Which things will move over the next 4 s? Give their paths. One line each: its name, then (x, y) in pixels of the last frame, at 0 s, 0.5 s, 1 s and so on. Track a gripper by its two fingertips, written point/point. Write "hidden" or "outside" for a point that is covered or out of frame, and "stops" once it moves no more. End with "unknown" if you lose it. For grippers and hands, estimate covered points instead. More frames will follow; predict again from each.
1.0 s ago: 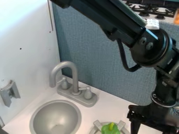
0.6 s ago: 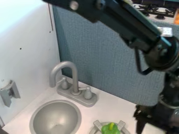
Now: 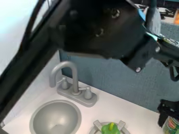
green food can: (174, 124) (174, 124) (174, 124) (172, 124) (159, 121) (147, 119) (135, 116) (131, 113) (128, 110)
black robot gripper: (160, 126)/(178, 133) (172, 120)/(178, 131) (177, 121)/(178, 132) (174, 121)/(177, 131) (159, 117)/(167, 127) (144, 114)/(157, 124) (128, 111)/(147, 120) (124, 108)/(145, 117) (119, 106)/(142, 115)

